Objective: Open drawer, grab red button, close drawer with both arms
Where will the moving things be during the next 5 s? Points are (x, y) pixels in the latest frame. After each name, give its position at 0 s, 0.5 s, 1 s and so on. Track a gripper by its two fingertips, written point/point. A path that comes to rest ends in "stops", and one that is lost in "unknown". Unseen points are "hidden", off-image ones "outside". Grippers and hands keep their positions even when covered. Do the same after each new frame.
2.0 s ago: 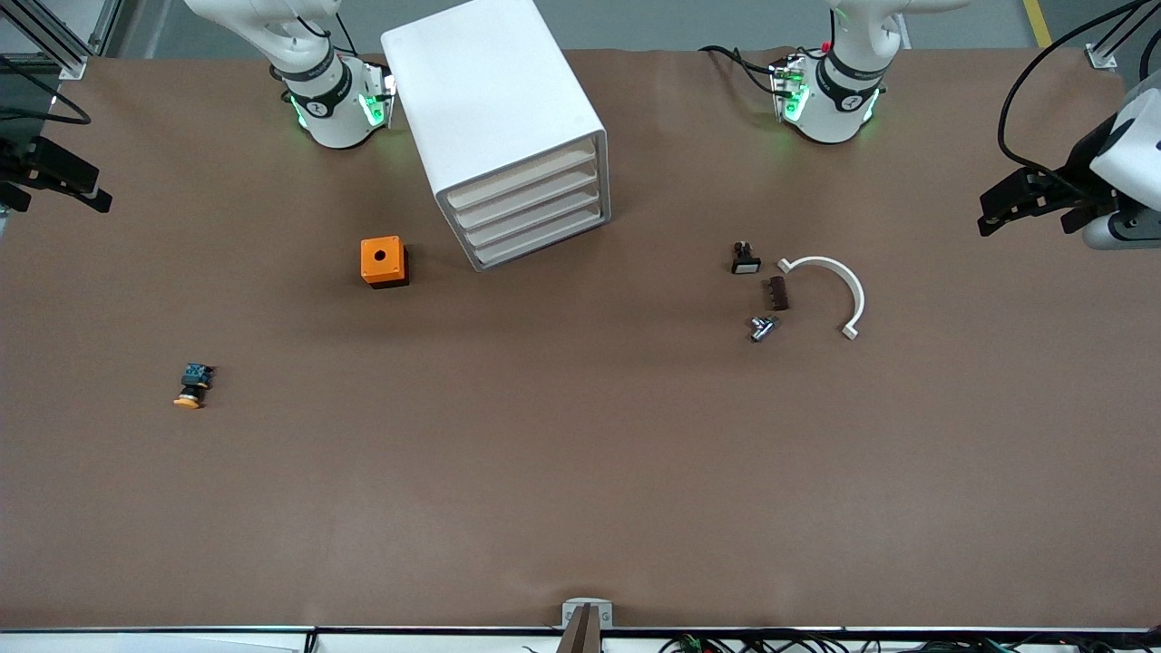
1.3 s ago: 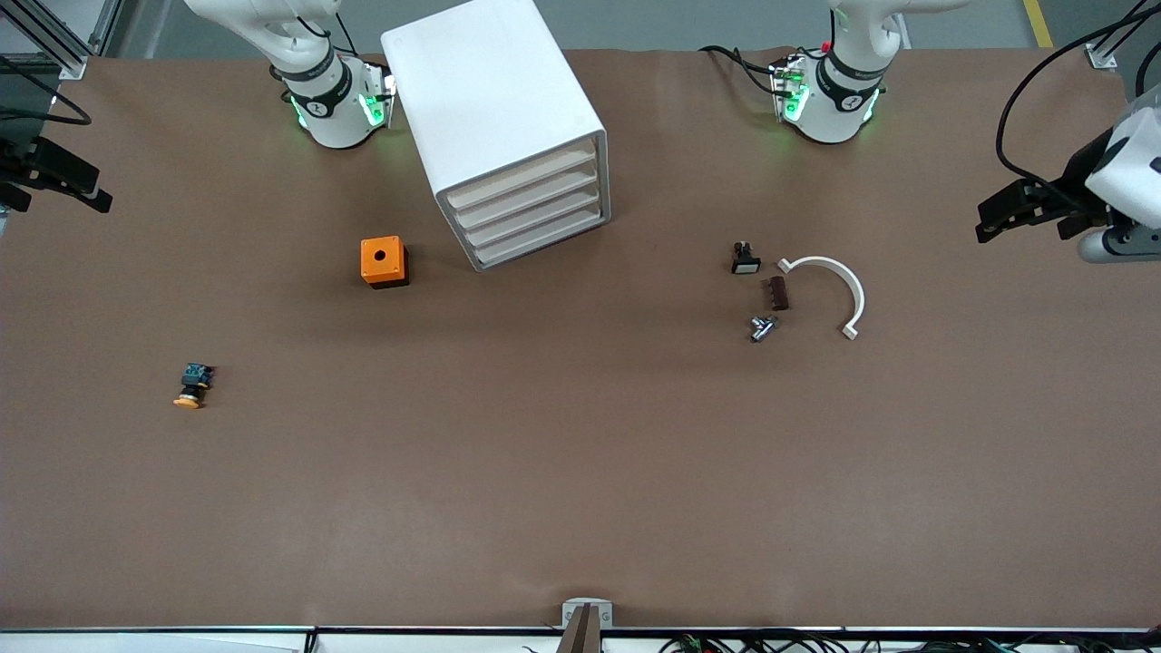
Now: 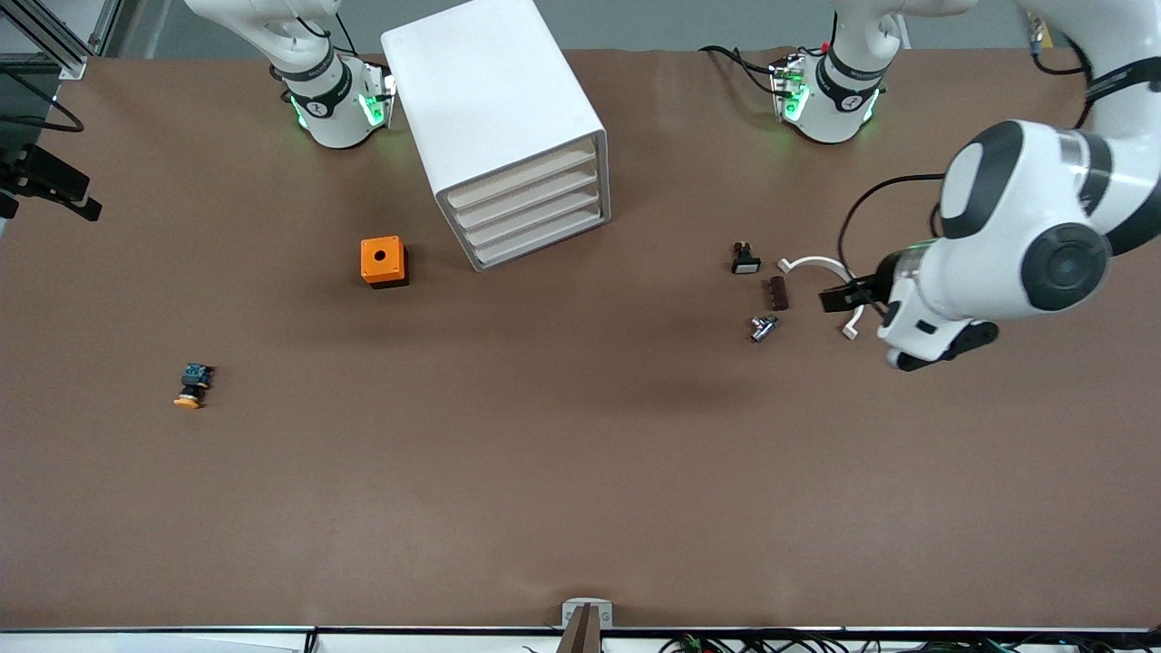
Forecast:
white drawer: (506, 149) (506, 149) (506, 149) (506, 149) (506, 149) (506, 149) (506, 149) (506, 149) (507, 151) (519, 178) (530, 205)
robot's left gripper: (828, 297)/(885, 276) (728, 293)/(767, 250) (666, 292)/(684, 241) (625, 270)/(628, 227) (607, 256)/(606, 222) (577, 225)/(579, 194) (571, 204)/(572, 181) (564, 183)/(565, 170) (563, 176)/(563, 172) (570, 190)/(570, 186) (587, 243)/(587, 237)
robot's right gripper: (19, 212)/(96, 215) (36, 229)/(111, 232) (69, 267)/(140, 269) (90, 285)/(157, 287) (96, 283)/(162, 290) (135, 276)/(199, 291) (174, 269)/(235, 292) (217, 262)/(274, 289) (288, 257)/(340, 290) (343, 252)/(391, 288) (397, 247)/(440, 286)

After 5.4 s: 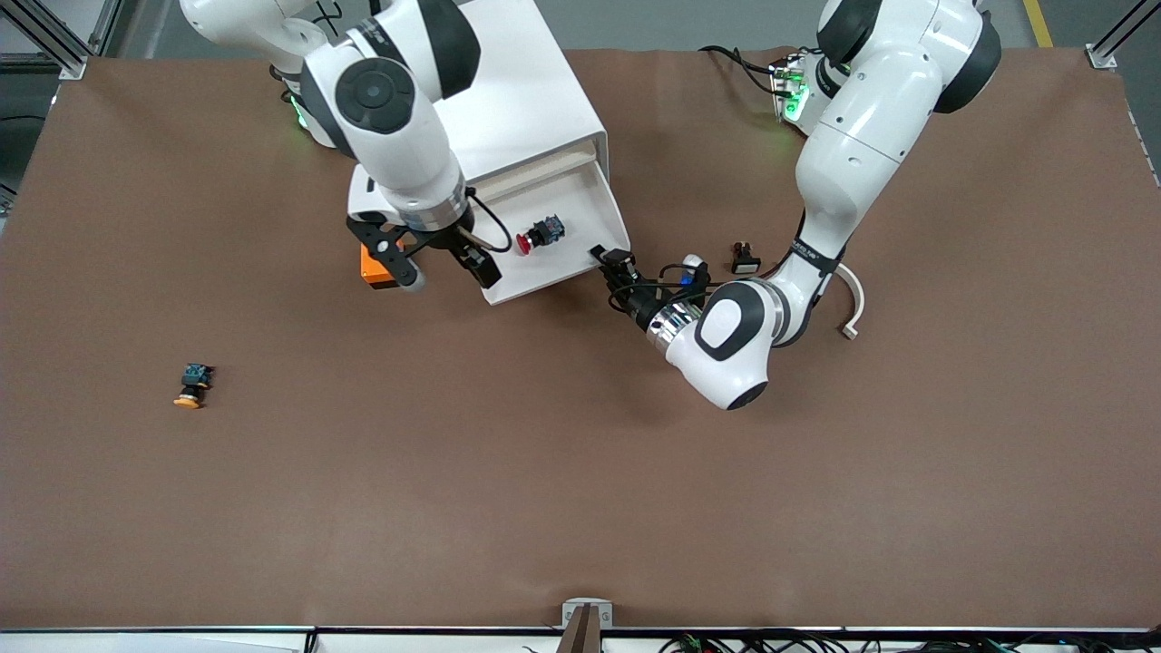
red push button: (539, 234) (541, 236) (541, 236) (541, 236) (541, 236) (541, 236) (541, 236) (541, 234) (498, 254) (359, 332) (257, 383)
robot's left gripper: (594, 256)/(593, 249) (597, 268)/(595, 253) (594, 287)/(598, 247) (594, 291)/(620, 246) (618, 329)/(655, 290) (638, 371)/(683, 339) (629, 381)/(678, 354) (625, 375)/(673, 350) (629, 377)/(675, 349) (612, 362)/(660, 337) (574, 329)/(623, 309)
robot's right gripper: (448, 242)/(486, 281) (506, 235)/(541, 273) (521, 230)/(556, 266) (530, 218)/(565, 254) (534, 211)/(569, 246) (533, 213)/(567, 247) (538, 216)/(565, 243) (551, 217)/(567, 232) (508, 233)/(528, 249) (366, 303)/(390, 312) (233, 365)/(257, 366)

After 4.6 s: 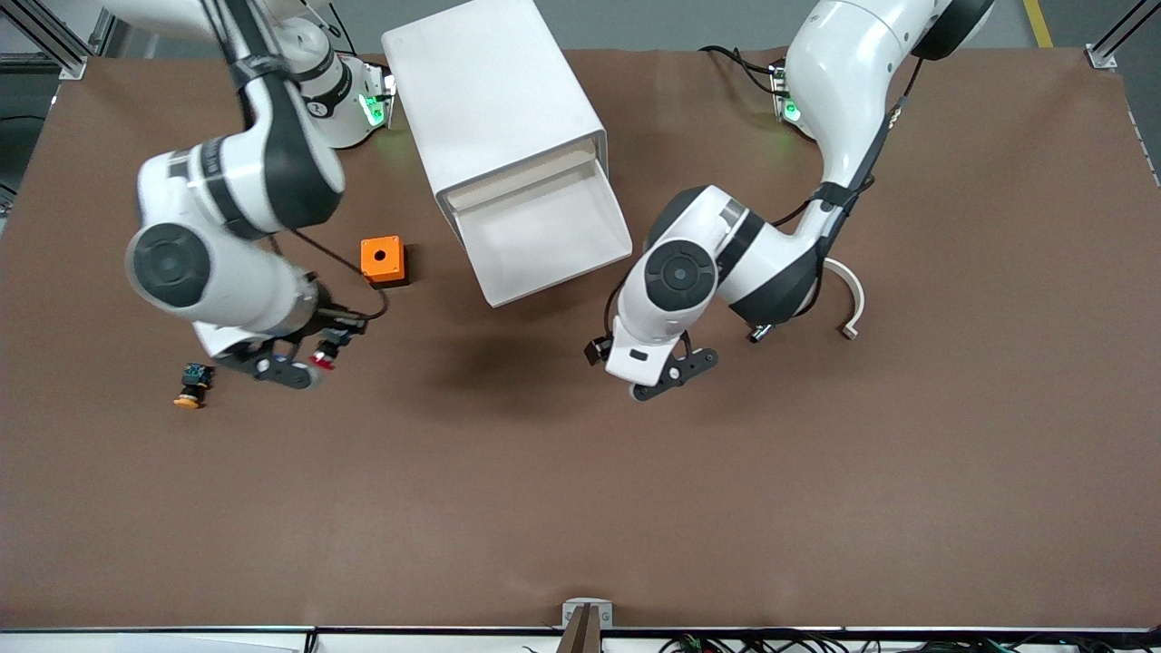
white drawer: (539, 227) (539, 227) (535, 217) (521, 186) (507, 152) stops
red push button: (330, 348) (240, 391) (241, 395) (242, 388) (244, 385) stops
robot's left gripper: (604, 356)/(652, 332) (567, 322)/(616, 304) (539, 290)/(588, 277) (514, 257)/(563, 245) (501, 227)/(548, 216) (499, 223)/(545, 210) (514, 258)/(562, 241) (617, 348)/(661, 316) (716, 402)/(753, 360) (795, 367)/(845, 341) (924, 295)/(985, 289)
robot's right gripper: (337, 315)/(362, 323) (221, 372)/(245, 372) (241, 381)/(263, 380) (235, 372)/(256, 371) (239, 370)/(260, 369) (223, 371)/(267, 368) (168, 359)/(221, 354) (125, 317)/(185, 316) (117, 301)/(181, 298) (64, 299)/(136, 296) (37, 270)/(108, 270)

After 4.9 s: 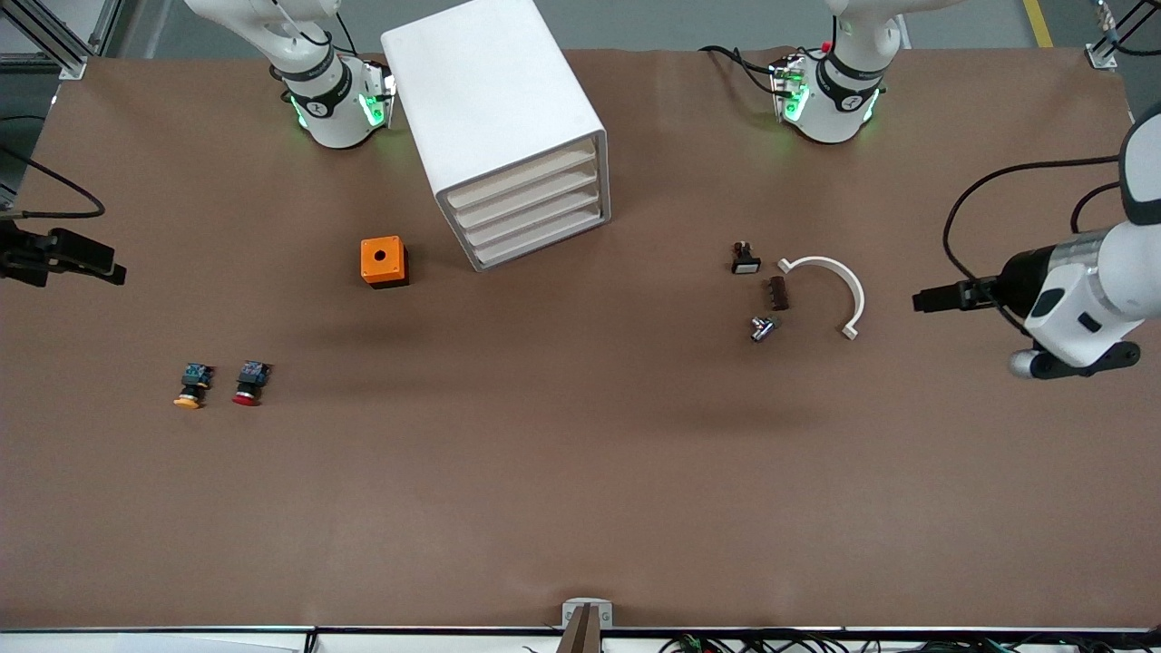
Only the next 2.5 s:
robot's left gripper: (916, 304)/(975, 296) (909, 279)/(970, 275) (923, 278)/(989, 275) (936, 283)/(1003, 279) (968, 284)/(1039, 279) (998, 261)/(1074, 258)
robot's right gripper: (47, 279)/(120, 277) (14, 245)/(87, 246) (20, 233)/(94, 233) (34, 219)/(109, 217) (17, 205)/(93, 204) (20, 205)/(96, 203)

